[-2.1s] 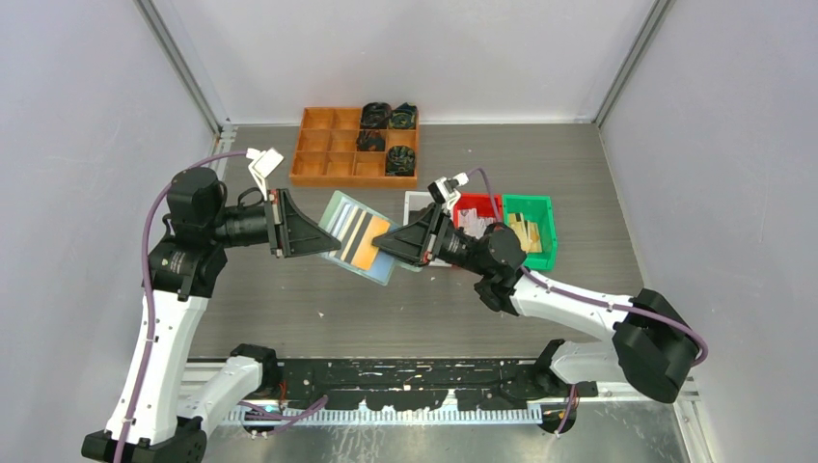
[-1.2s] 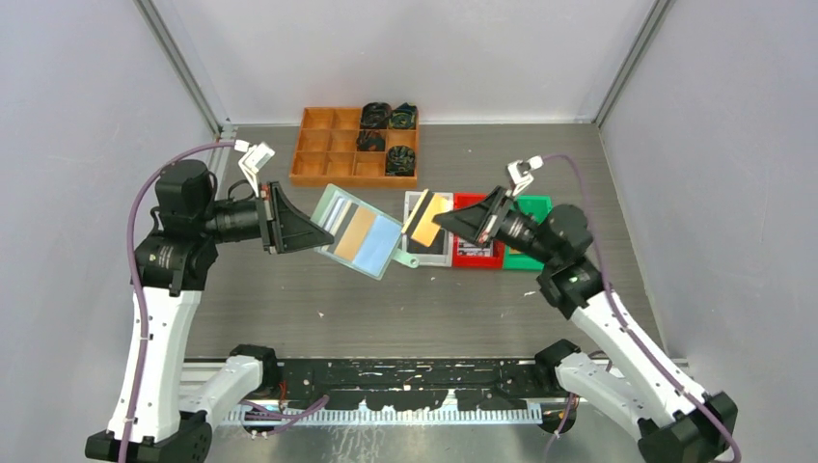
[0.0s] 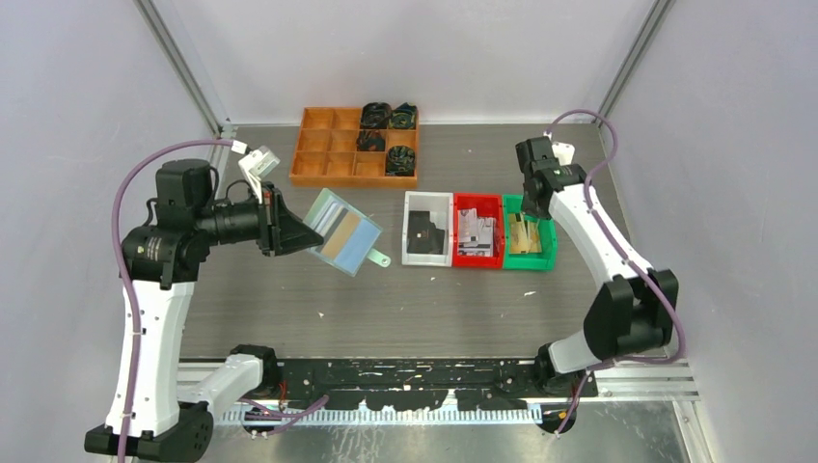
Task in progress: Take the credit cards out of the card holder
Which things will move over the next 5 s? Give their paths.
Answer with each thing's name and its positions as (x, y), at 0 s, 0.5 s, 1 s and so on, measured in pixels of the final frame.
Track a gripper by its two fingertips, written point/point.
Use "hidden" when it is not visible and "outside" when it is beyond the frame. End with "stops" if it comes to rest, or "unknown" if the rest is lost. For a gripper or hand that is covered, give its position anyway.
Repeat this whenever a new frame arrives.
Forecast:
pale green card holder: (343, 233) (345, 234) (345, 234) (346, 236) (351, 237) (355, 240) (357, 245) (358, 249) (357, 255) (357, 260) (351, 257)
robot's left gripper: (319, 233)/(322, 237) (319, 235)/(322, 239) (320, 236)/(323, 239) (320, 236)/(323, 239) (324, 237)/(327, 240) (330, 239)/(331, 242) (331, 240)/(332, 242) (330, 243)/(331, 247) (330, 245)/(331, 249) (329, 249)/(330, 251) (322, 247)/(324, 250)
robot's right gripper: (541, 215)/(541, 215) (516, 217)/(516, 217) (516, 226)/(516, 226) (521, 224)/(533, 229) (460, 165)/(481, 176) (374, 227)/(380, 225) (365, 252)/(366, 251) (367, 253)/(368, 253) (369, 257)/(369, 257) (366, 262)/(367, 262) (358, 254)/(360, 254)

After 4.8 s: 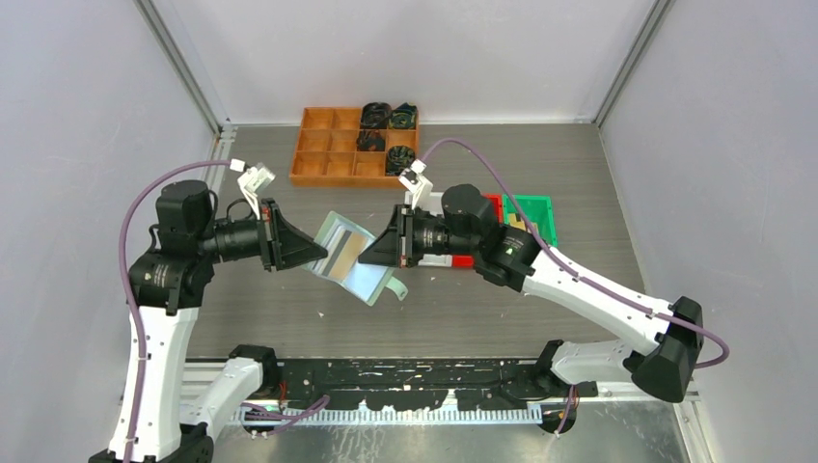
pale green card holder: (353, 257) (346, 257) (341, 254) (339, 251) (336, 251) (331, 249) (331, 254) (338, 257) (342, 261) (346, 264) (346, 272)
silver card with black stripe: hidden hidden hidden (326, 245) (323, 244) (318, 243) (316, 248) (320, 251) (325, 256) (328, 259) (328, 269)
robot's left gripper: (325, 247)/(327, 250) (316, 250)/(318, 254) (311, 247)/(314, 250) (312, 245)/(315, 248) (302, 238)/(313, 246) (302, 236)/(320, 251) (314, 249)/(319, 254) (316, 253)/(320, 257) (324, 258)/(326, 263) (328, 260)/(329, 264) (329, 256)/(331, 269)
robot's right gripper: (359, 259)/(361, 259) (352, 253)/(353, 252) (347, 247)/(348, 247) (343, 242)/(345, 243) (344, 247)/(346, 247) (337, 248)/(339, 248) (338, 254)/(339, 253) (386, 218)/(399, 216) (348, 249)/(360, 247) (344, 246)/(345, 244) (343, 257)/(343, 256)

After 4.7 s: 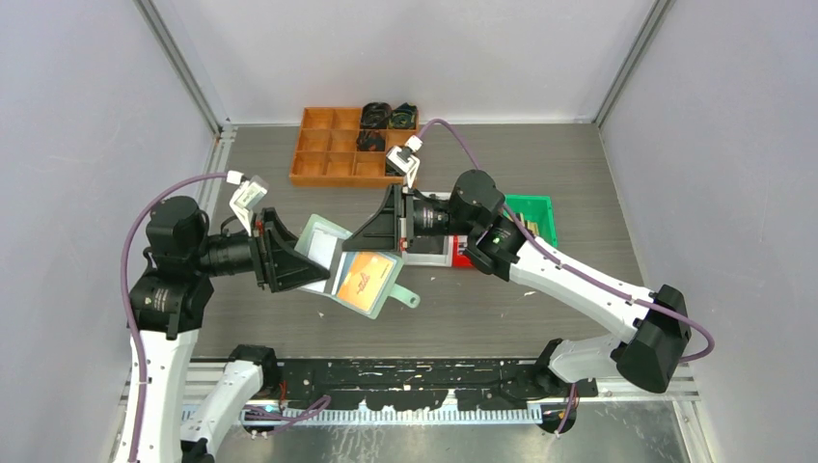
pale green card holder: (346, 266) (346, 278) (349, 283) (350, 283) (349, 269) (346, 260) (344, 256) (343, 255) (347, 265) stops
silver card with black stripe: (329, 261) (327, 276) (328, 284) (330, 284) (331, 272) (331, 261) (330, 258) (330, 256) (333, 262) (339, 266) (339, 265)
robot's left gripper: (328, 257)/(330, 268) (330, 263)/(331, 272) (332, 271)/(331, 280) (333, 278)/(332, 282) (331, 269)/(333, 271) (329, 260)/(332, 261) (333, 256)/(335, 258) (332, 253)/(334, 254) (335, 261)/(335, 265) stops
robot's right gripper: (342, 248)/(343, 248) (345, 261)/(345, 260) (344, 266)/(345, 264) (344, 266)/(345, 264) (355, 238)/(364, 234) (355, 247)/(360, 246) (349, 263)/(354, 263) (343, 265)/(344, 265) (342, 272)/(342, 272) (350, 274)/(350, 274) (351, 271)/(351, 271)

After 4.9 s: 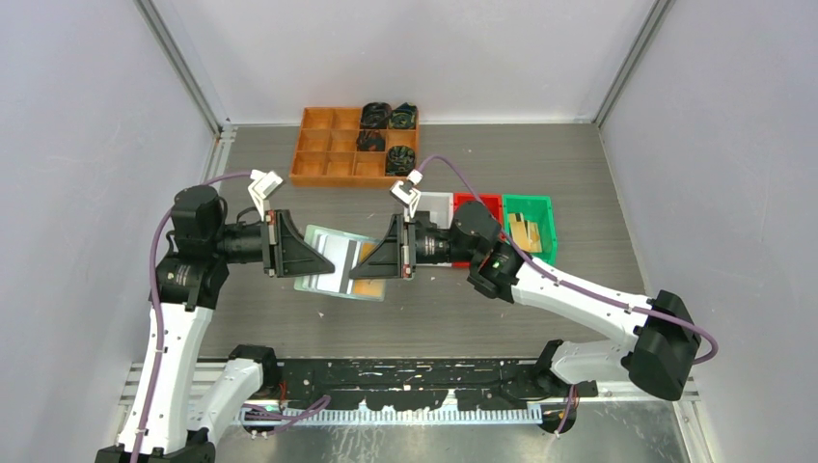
pale green card holder: (344, 263) (348, 266) (352, 267) (355, 267) (360, 268) (360, 267) (357, 267) (349, 263) (342, 258) stops
silver card with black stripe: (339, 265) (341, 265) (344, 266) (348, 267) (353, 268) (358, 269) (362, 269) (384, 256) (438, 232) (474, 224) (479, 227)
robot's left gripper: (335, 264)/(334, 266) (335, 263)/(334, 265) (335, 264)/(334, 265) (336, 263)/(335, 265) (335, 262)/(335, 264) (336, 259)/(336, 260) (335, 257)/(335, 258) (333, 247)/(334, 249) stops
robot's right gripper: (351, 272)/(351, 272) (351, 260)/(351, 260) (358, 263)/(358, 263) (362, 265)/(362, 265) (367, 266)/(367, 266) (372, 264)/(372, 264) (379, 269)/(379, 269) (398, 251)/(398, 251) (446, 228)/(446, 228) (499, 230)/(500, 230) (485, 222)/(486, 222)

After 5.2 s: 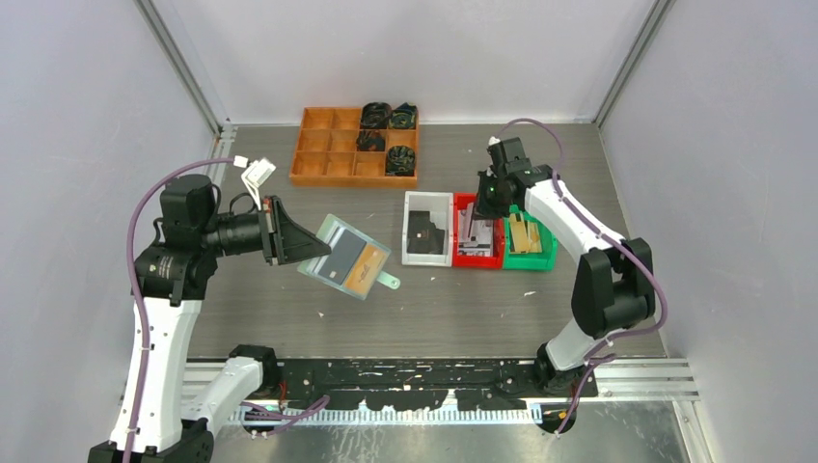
pale green card holder: (344, 257) (346, 255) (349, 258) (349, 268) (345, 258) (339, 242) (325, 242) (326, 247) (325, 259) (323, 275) (316, 285)
robot's left gripper: (328, 245)/(330, 247) (329, 243)/(330, 245) (331, 246)/(332, 248) (330, 254)/(330, 256) (330, 249)/(330, 261) (321, 255)/(327, 276) (322, 255)/(325, 274) (326, 261)/(327, 265) (325, 271)/(326, 273) (319, 288)/(320, 292) (315, 299)/(316, 303)
robot's right gripper: (474, 218)/(474, 218) (467, 201)/(489, 205) (405, 227)/(416, 208) (356, 270)/(364, 247) (344, 266)/(345, 263) (340, 235)/(341, 233) (322, 233)/(324, 231) (328, 237)/(329, 235) (330, 243)/(340, 234) (344, 280)/(356, 245) (334, 295)/(342, 262)

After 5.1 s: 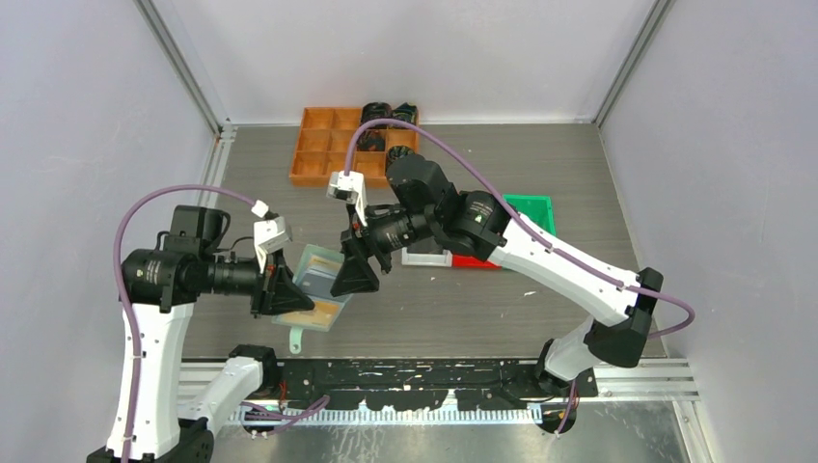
pale green card holder: (314, 288) (317, 283) (325, 257) (331, 238) (335, 241) (334, 244) (323, 251) (321, 259) stops
robot's left gripper: (315, 297)/(316, 302) (315, 291)/(316, 295) (317, 266)/(327, 294) (328, 260)/(328, 274) (329, 260)/(329, 265) (327, 261)/(328, 264) (316, 266)/(317, 268) (319, 279)/(320, 281) (323, 275)/(324, 277) stops
robot's right gripper: (332, 292)/(336, 266) (322, 285)/(324, 275) (343, 246)/(345, 242) (350, 232)/(352, 228) (355, 235)/(356, 231) (355, 239)/(358, 233) (375, 216)/(386, 208) (329, 254)/(338, 254) (324, 256)/(330, 257) (317, 260)/(319, 261) (327, 258)/(327, 258)

